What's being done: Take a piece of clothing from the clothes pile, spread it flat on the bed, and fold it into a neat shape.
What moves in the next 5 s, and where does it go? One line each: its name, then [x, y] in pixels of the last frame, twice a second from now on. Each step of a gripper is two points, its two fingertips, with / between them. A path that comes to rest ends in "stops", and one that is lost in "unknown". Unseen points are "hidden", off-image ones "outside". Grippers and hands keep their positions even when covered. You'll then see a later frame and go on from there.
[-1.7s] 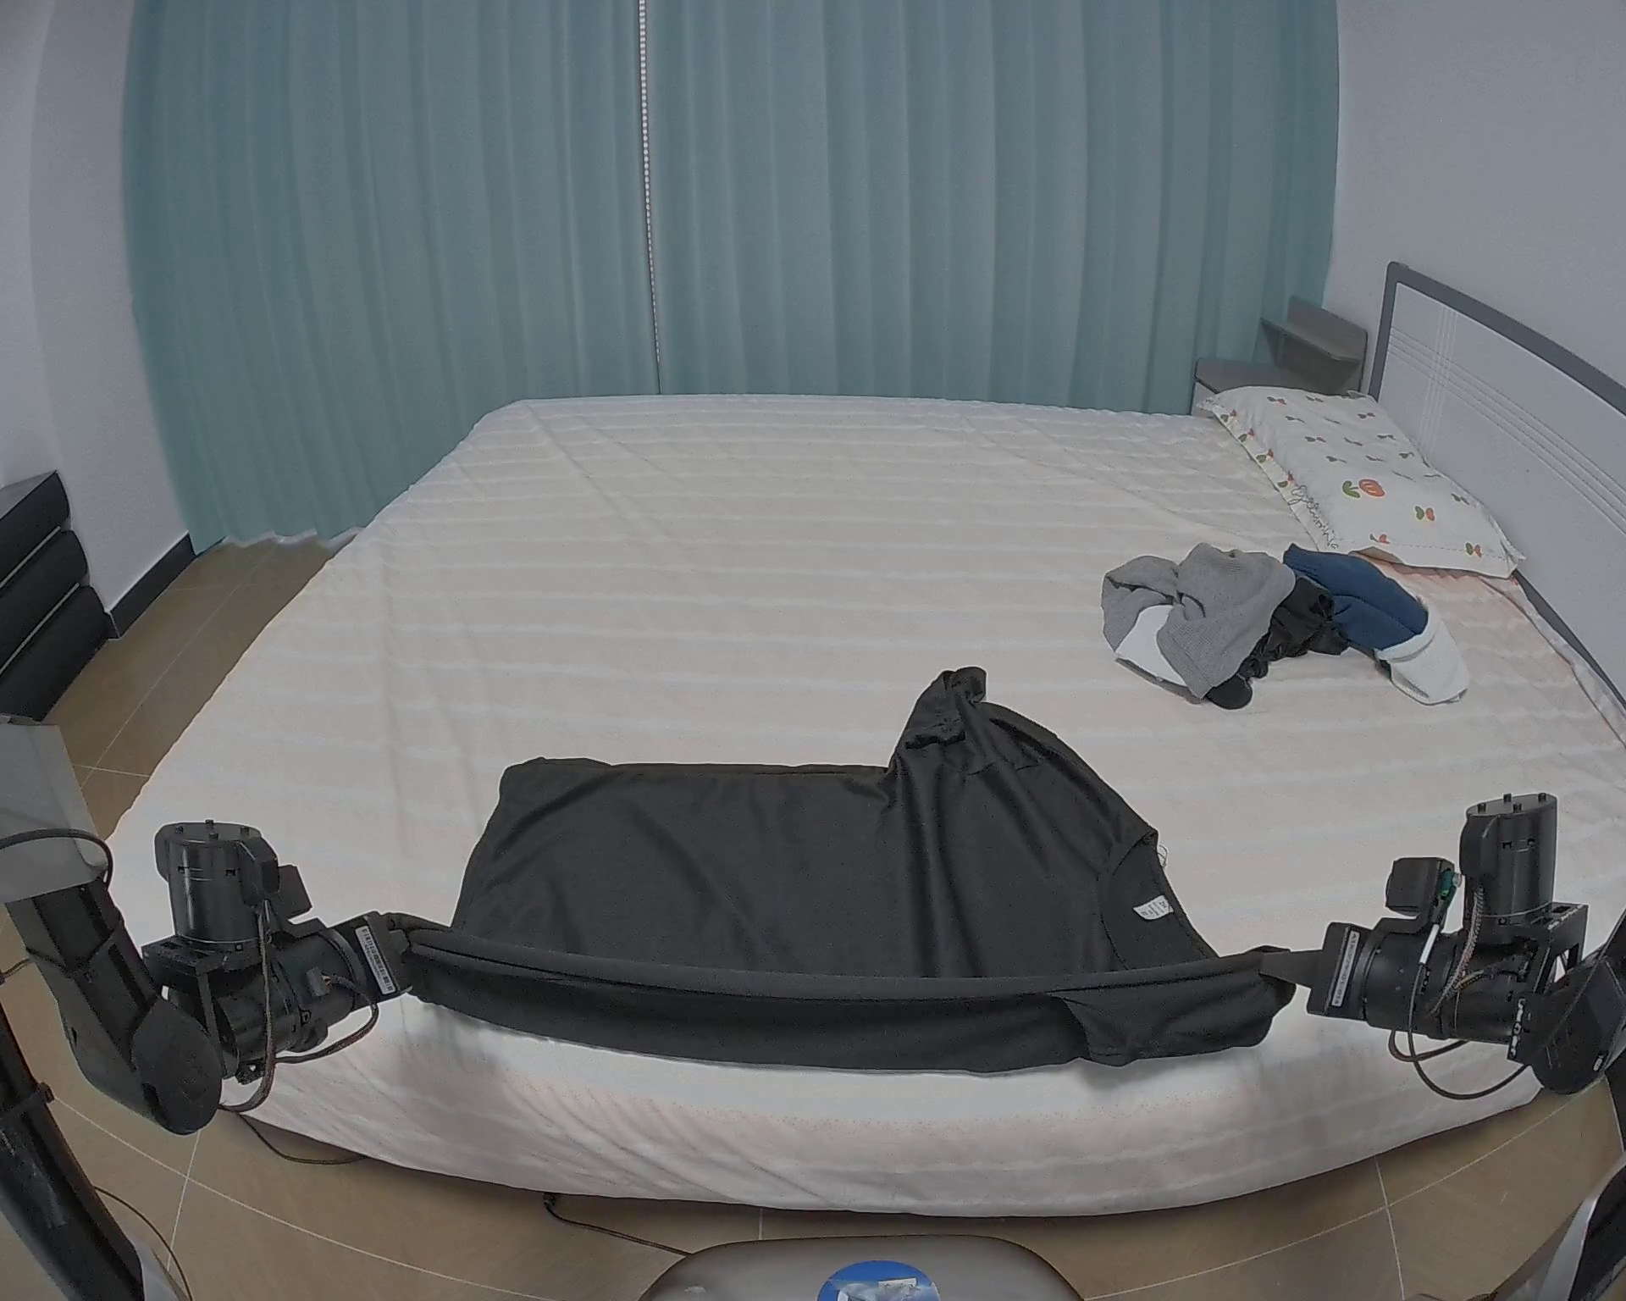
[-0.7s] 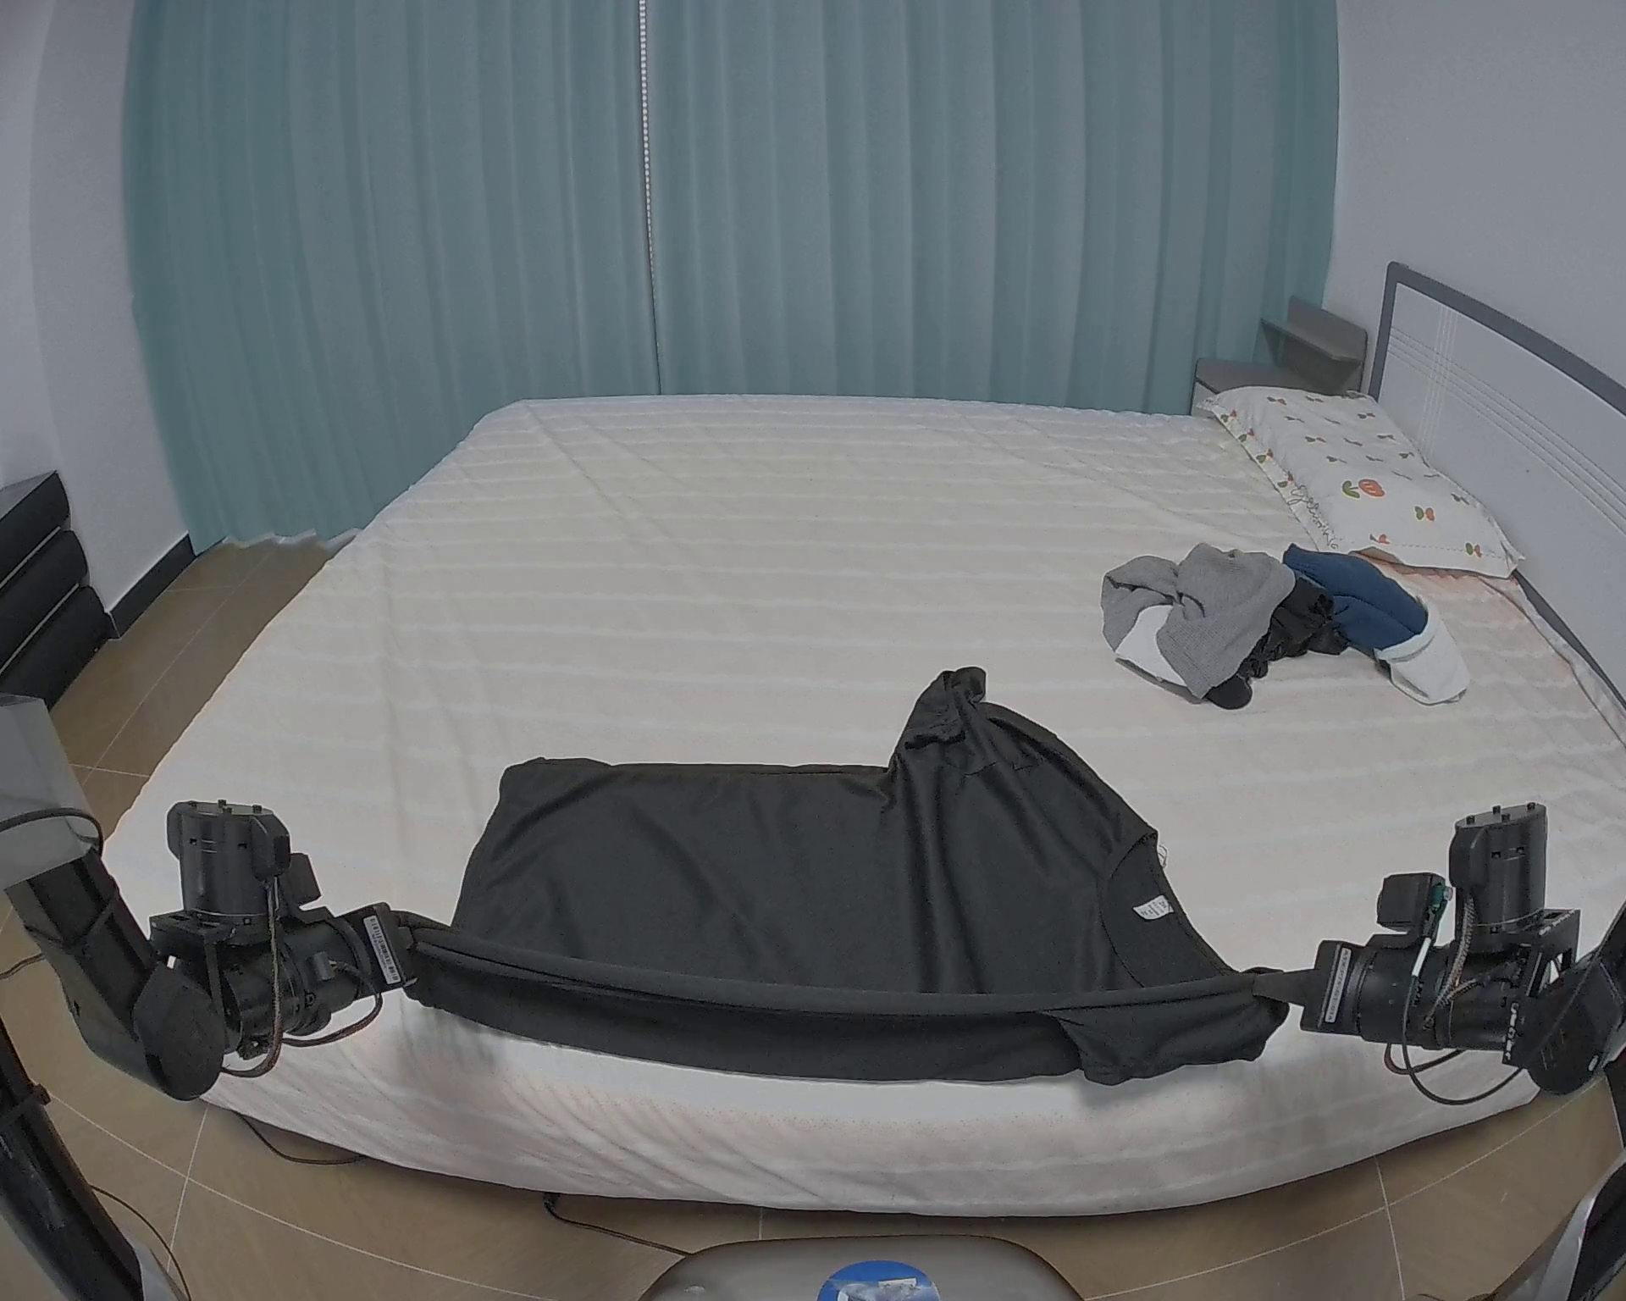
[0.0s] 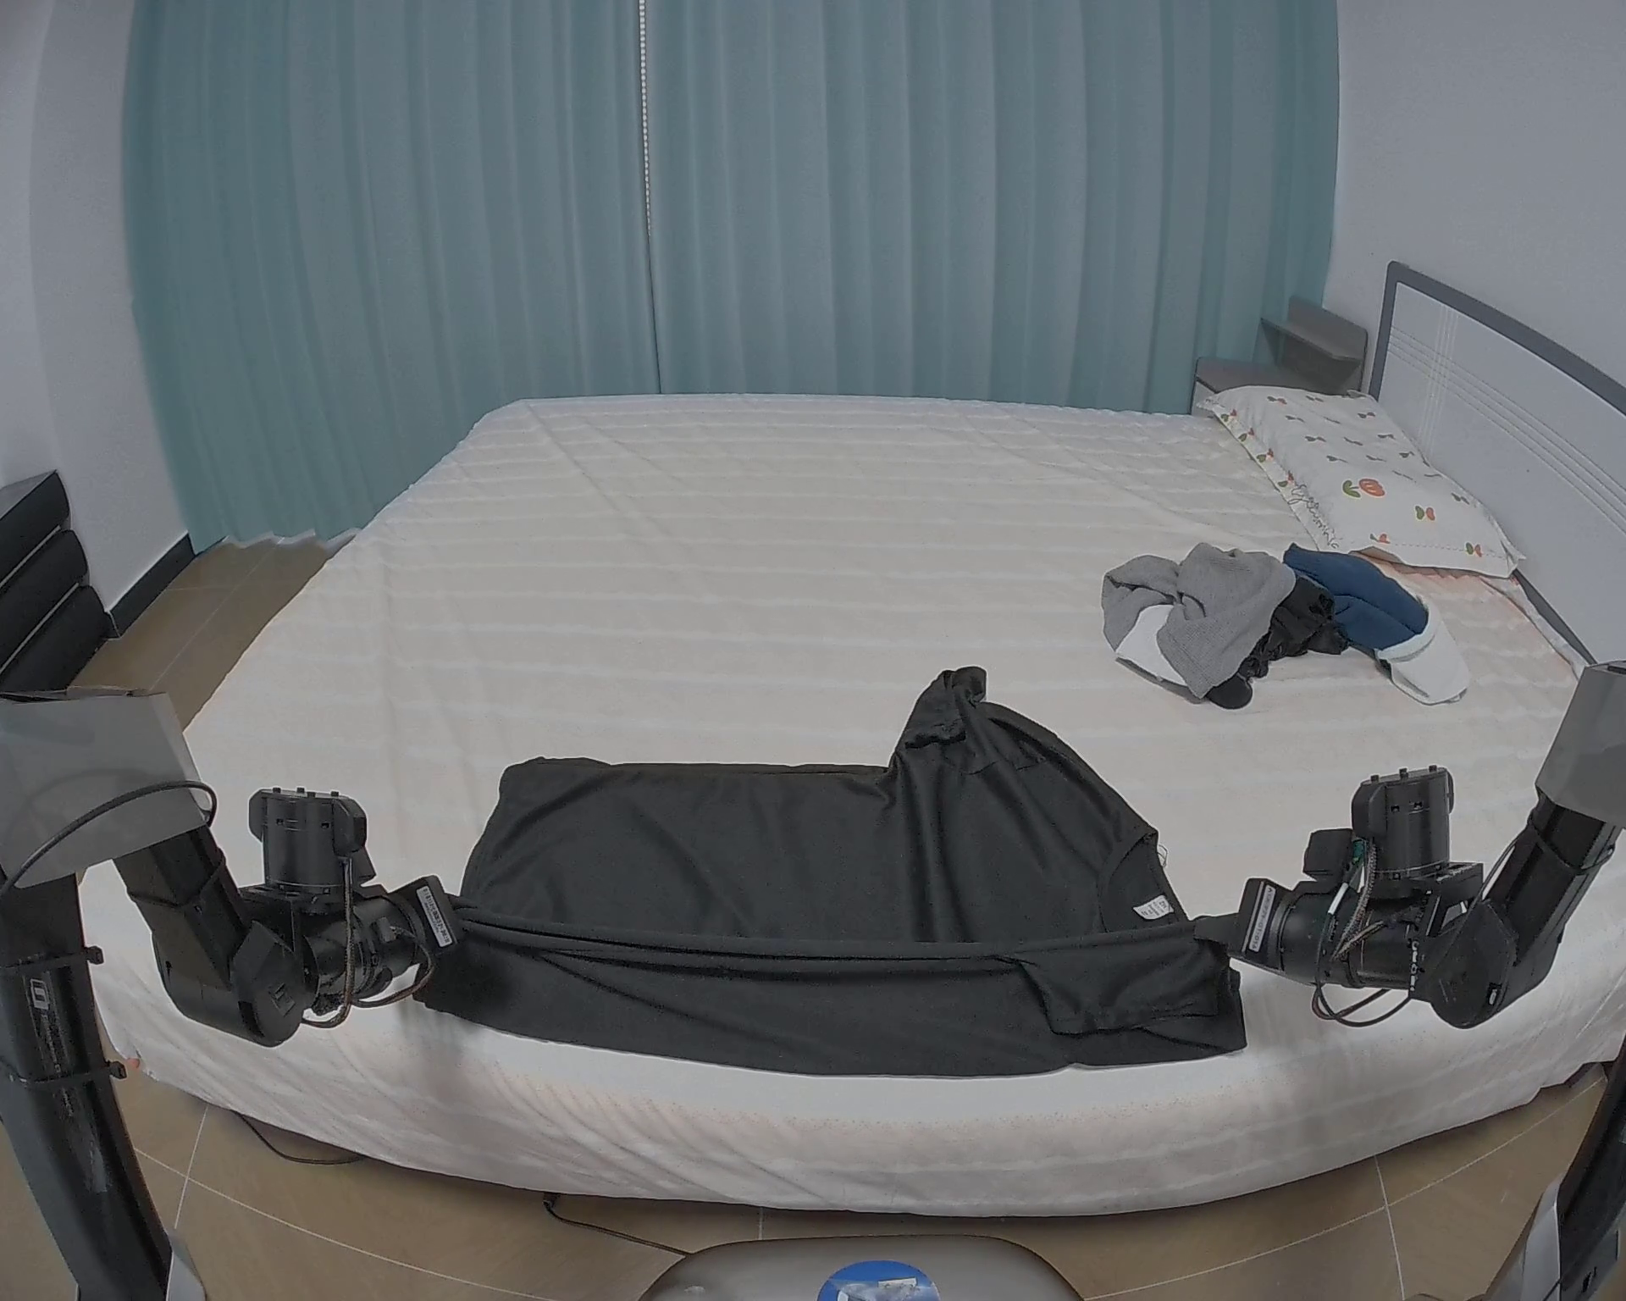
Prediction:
black T-shirt: [849, 905] [850, 905] [851, 905] [851, 905] [864, 915] [876, 926] [884, 938] stops
robot's left gripper: [441, 919]/[446, 916] [453, 922]/[458, 920] [421, 933]/[506, 884] [409, 932]/[485, 867] [406, 938]/[480, 871] [416, 936]/[474, 853] [459, 950]/[524, 867] [546, 1016]/[635, 949] [574, 1034]/[668, 973] [549, 946]/[628, 869] [488, 893]/[550, 807]
robot's right gripper: [1206, 915]/[1210, 917] [1215, 920]/[1219, 922] [1176, 882]/[1242, 932] [1243, 887]/[1283, 965] [1268, 897]/[1300, 981] [1265, 901]/[1297, 985] [1263, 903]/[1296, 987] [1258, 909]/[1291, 992] stops

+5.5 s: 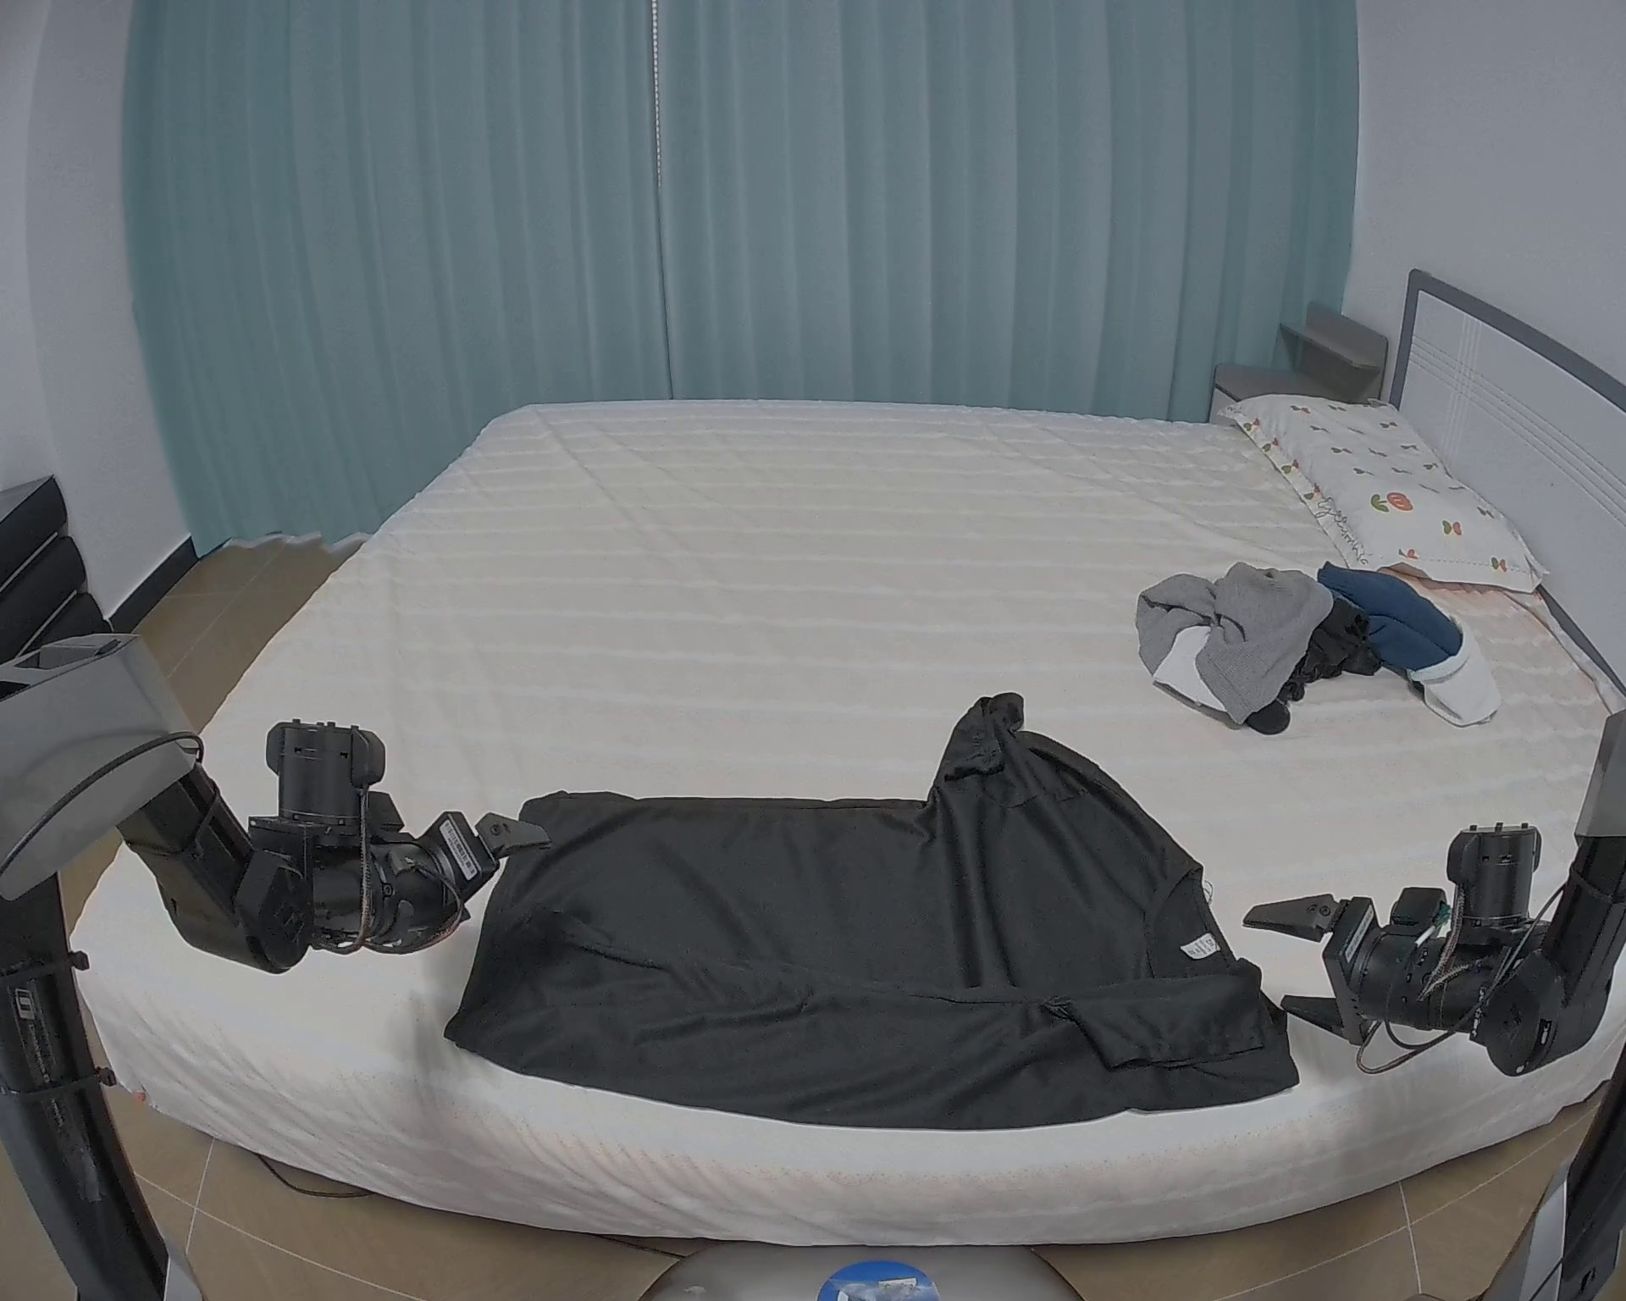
robot's left gripper: [469, 911]/[543, 843] [512, 917]/[600, 867] [519, 928]/[611, 883] [527, 933]/[602, 898] [537, 927]/[543, 924] [511, 906]/[517, 903] [496, 896]/[502, 893] [498, 902]/[504, 899] [505, 916]/[511, 912] stops
robot's right gripper: [1253, 909]/[1287, 989] [1250, 911]/[1285, 991] [1246, 914]/[1281, 994] [1246, 915]/[1281, 994] [1248, 912]/[1283, 992] [1220, 895]/[1268, 962] [1220, 905]/[1283, 947] [1206, 953]/[1265, 1007] [1173, 997]/[1228, 1073] [1132, 986]/[1192, 1063] [1142, 988]/[1172, 1029]

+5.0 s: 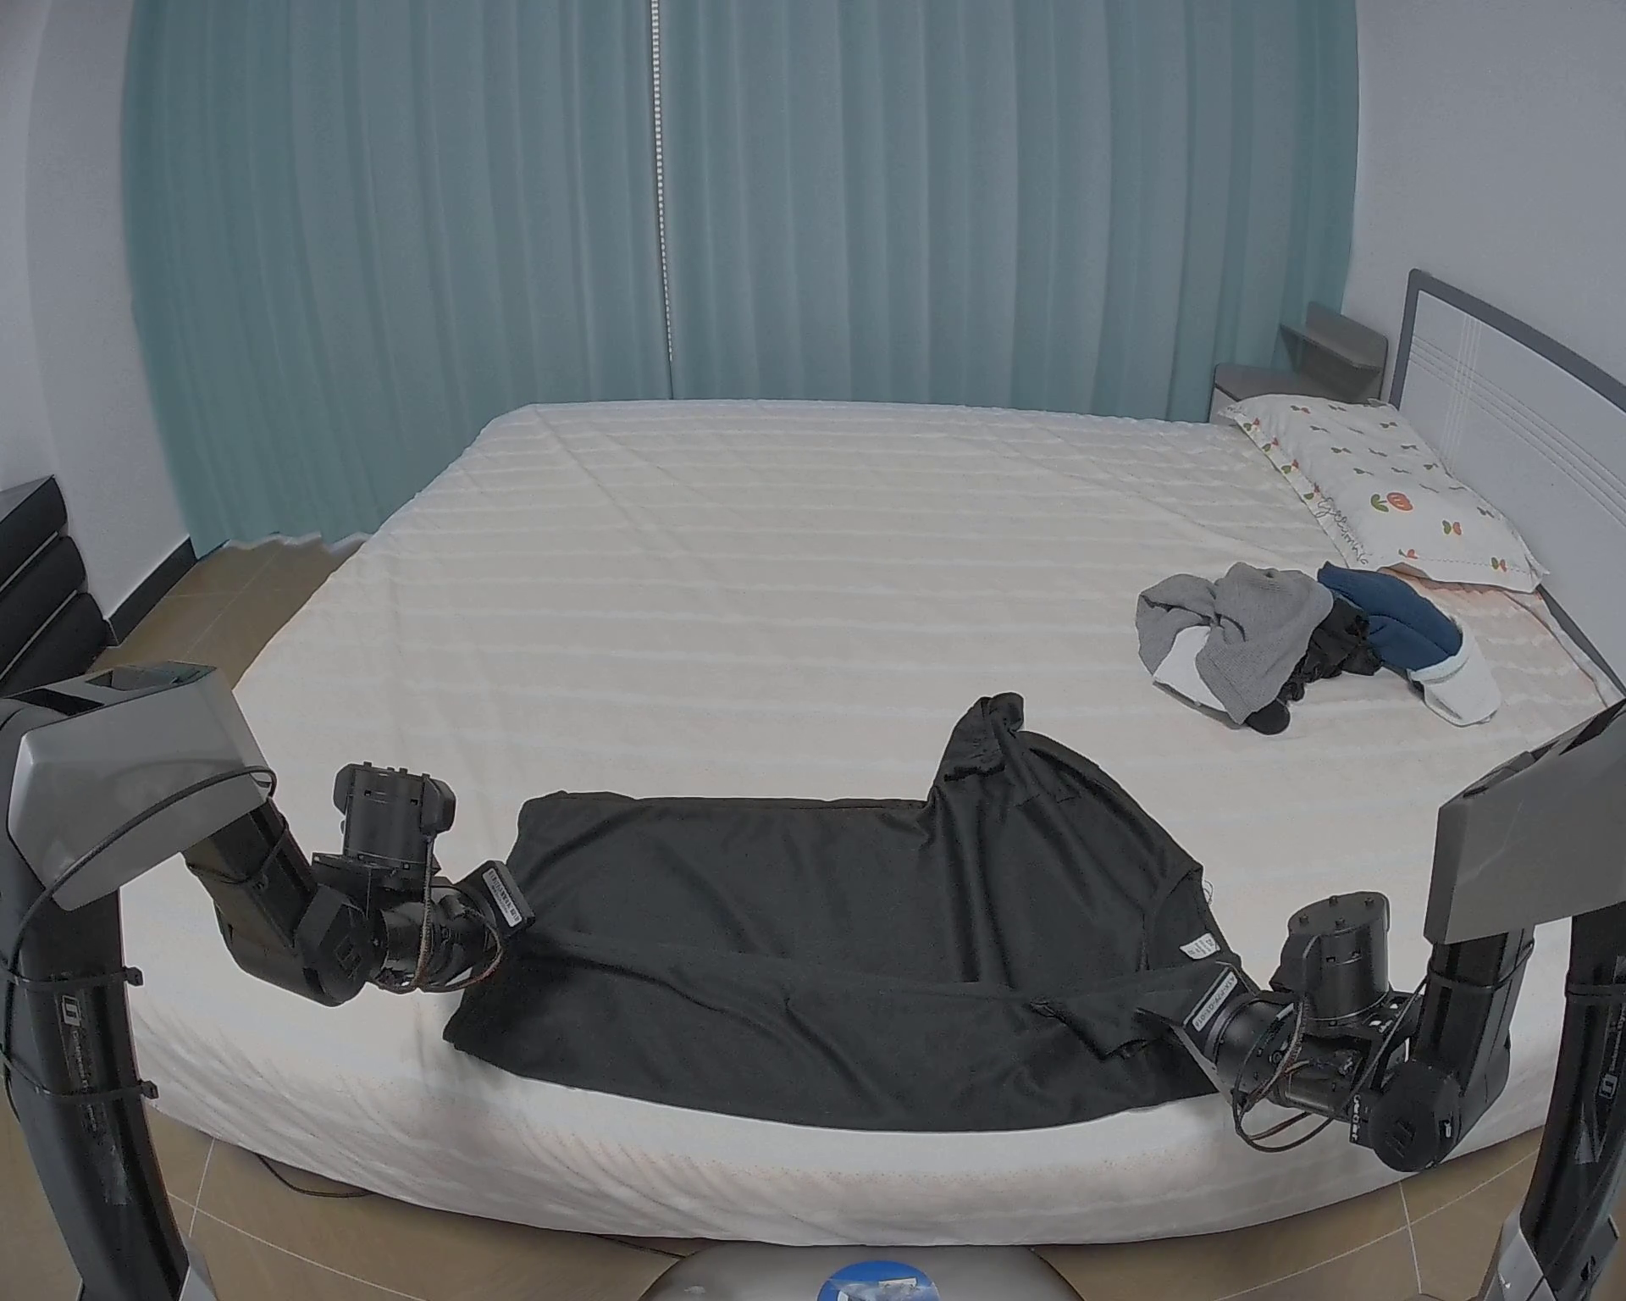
robot's left gripper: [511, 925]/[517, 921] [512, 928]/[518, 924] [515, 933]/[521, 929] [516, 935]/[522, 931] [514, 933]/[519, 930] [511, 934]/[517, 930] [512, 934]/[517, 930] [508, 933]/[514, 929] [492, 923]/[498, 920] [464, 916]/[469, 912] [438, 922]/[444, 919]
robot's right gripper: [1147, 992]/[1169, 1021] [1168, 1018]/[1172, 1022] [1173, 1035]/[1176, 1039] [1143, 1036]/[1208, 1092] [1219, 960]/[1281, 1023] [1214, 918]/[1273, 981] [1193, 937]/[1259, 986] [1225, 969]/[1229, 971] [1254, 943]/[1257, 945] [1268, 931]/[1271, 934] [1299, 921]/[1302, 924]

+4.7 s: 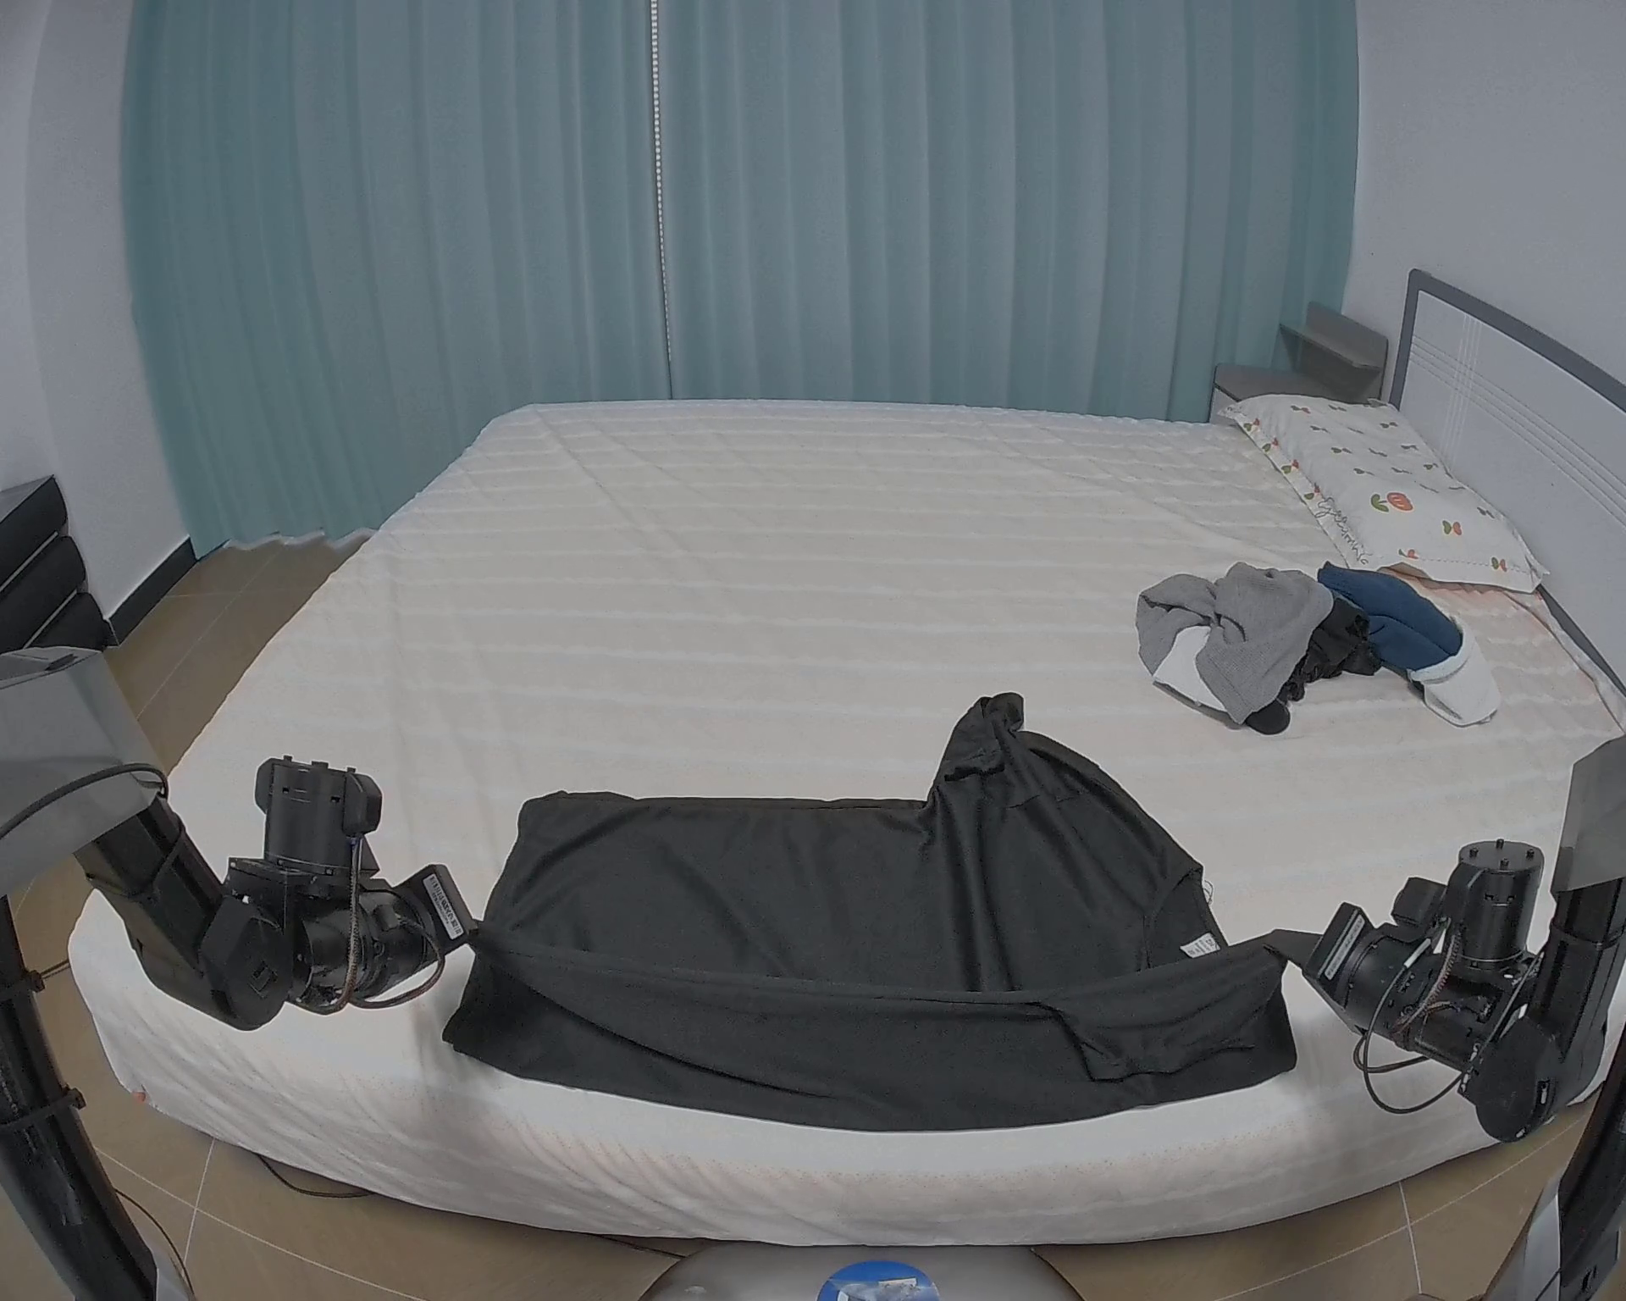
robot's left gripper: [456, 929]/[462, 925] [424, 929]/[430, 925] [398, 952]/[404, 949] [381, 958]/[387, 954] [388, 972]/[394, 970] [417, 943]/[423, 940] [445, 932]/[451, 929] [466, 935]/[472, 932] [481, 939]/[487, 936] [485, 929]/[491, 926] [470, 952]/[526, 920]
robot's right gripper: [1277, 927]/[1280, 930] [1305, 935]/[1307, 939] [1331, 949]/[1333, 953] [1348, 982]/[1350, 985] [1350, 1012]/[1354, 1014] [1321, 972]/[1324, 974] [1280, 934]/[1284, 937] [1252, 936]/[1256, 939] [1250, 923]/[1254, 926] [1257, 929]/[1260, 932] [1228, 920]/[1264, 959]

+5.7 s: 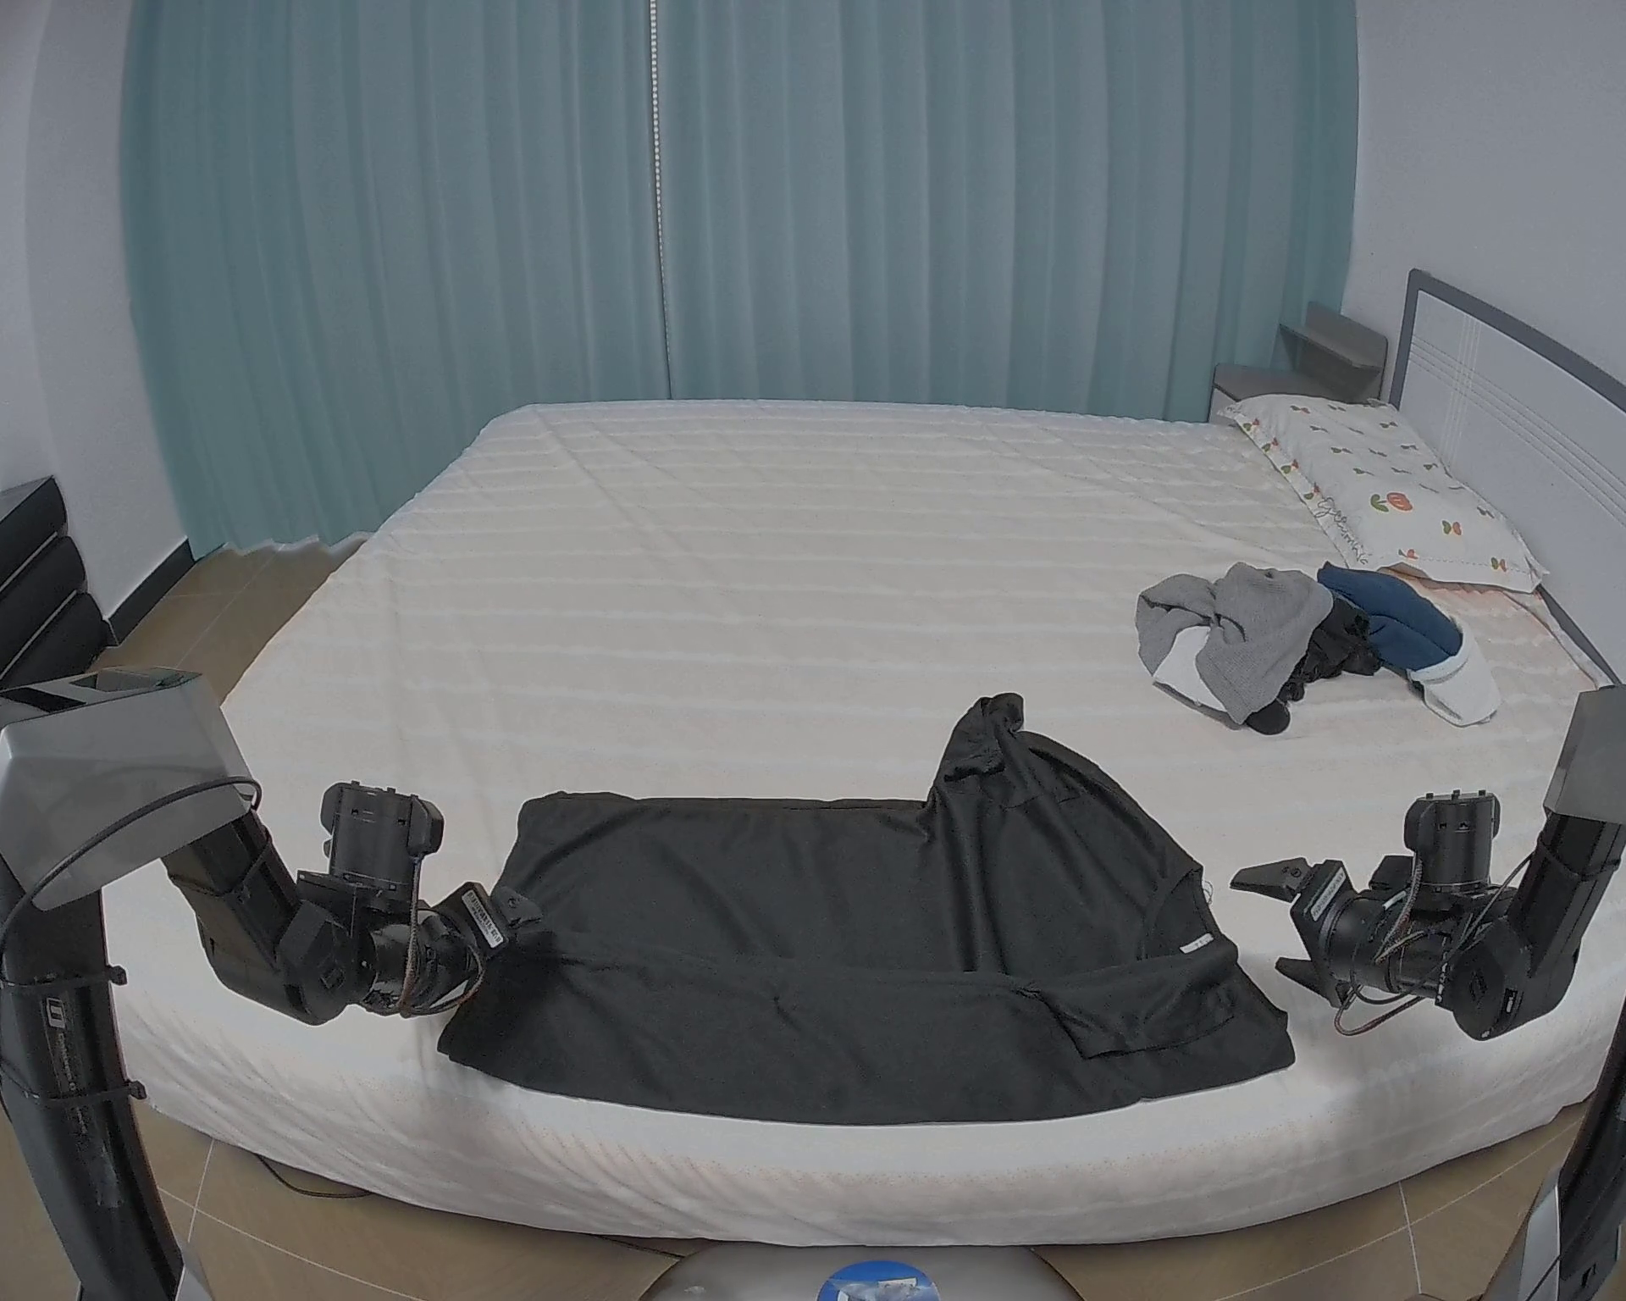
black T-shirt: [882, 945] [868, 951] [854, 957] [857, 963] [884, 968] [889, 992] stops
robot's left gripper: [448, 977]/[532, 916] [444, 971]/[529, 909] [433, 956]/[516, 891] [425, 954]/[507, 887] [426, 959]/[508, 893] [433, 922]/[514, 854] [495, 862]/[570, 796] [514, 844]/[588, 788] [502, 851]/[579, 798] [525, 836]/[533, 830] [497, 812]/[501, 809]
robot's right gripper: [1241, 870]/[1283, 952] [1241, 873]/[1283, 954] [1238, 876]/[1280, 957] [1237, 876]/[1279, 958] [1236, 877]/[1279, 958] [1221, 881]/[1265, 961] [1215, 888]/[1258, 968] [1209, 894]/[1247, 973] [1206, 909]/[1242, 985] stops

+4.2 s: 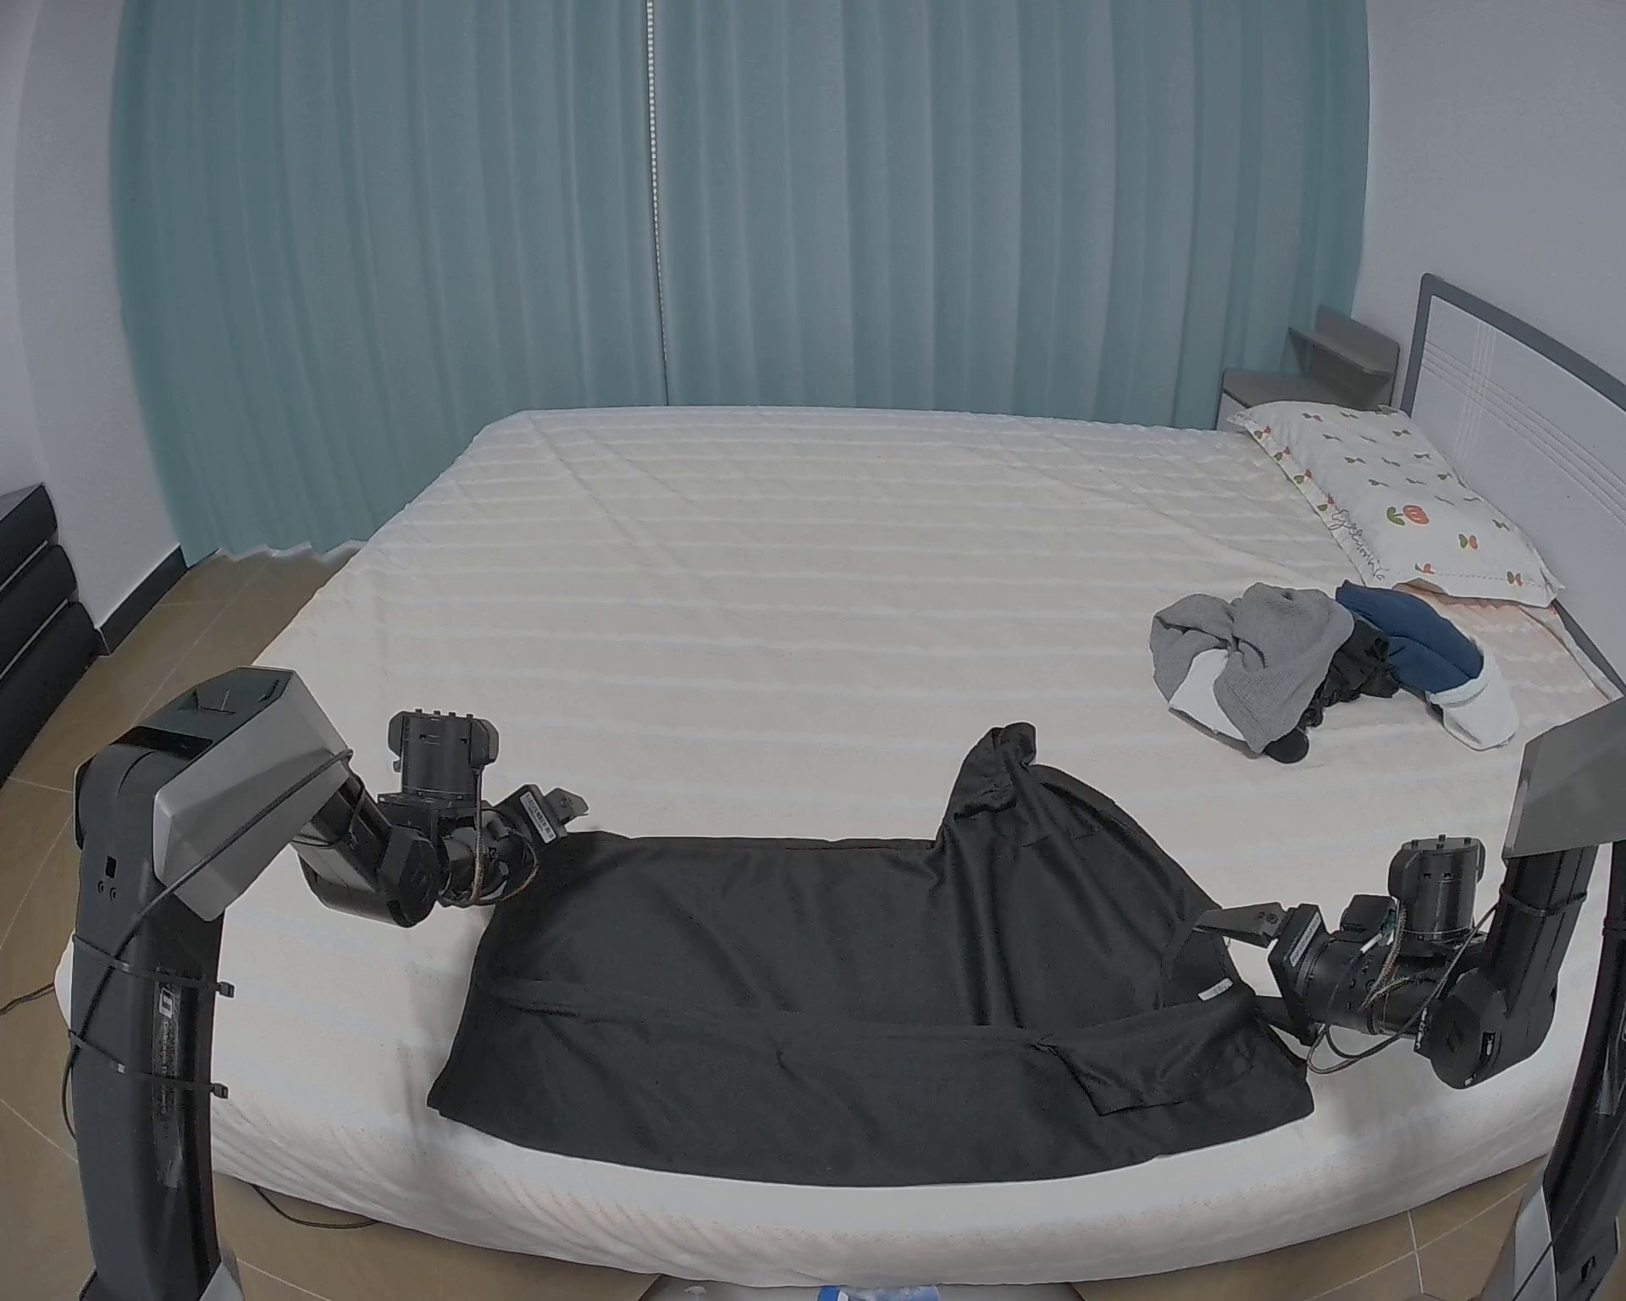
robot's left gripper: [505, 862]/[581, 810] [503, 821]/[507, 818] [494, 798]/[499, 794] [481, 802]/[485, 798] [468, 808]/[472, 804] [447, 811]/[452, 807] stops
robot's right gripper: [1206, 912]/[1242, 988] [1205, 912]/[1241, 988] [1207, 905]/[1242, 984] [1217, 813]/[1254, 890] [1134, 760]/[1208, 803] [1061, 786]/[1145, 809] [1083, 771]/[1166, 795] [1130, 751]/[1206, 789] [1095, 765]/[1168, 800] [1080, 766]/[1142, 795] [1123, 769]/[1127, 771]

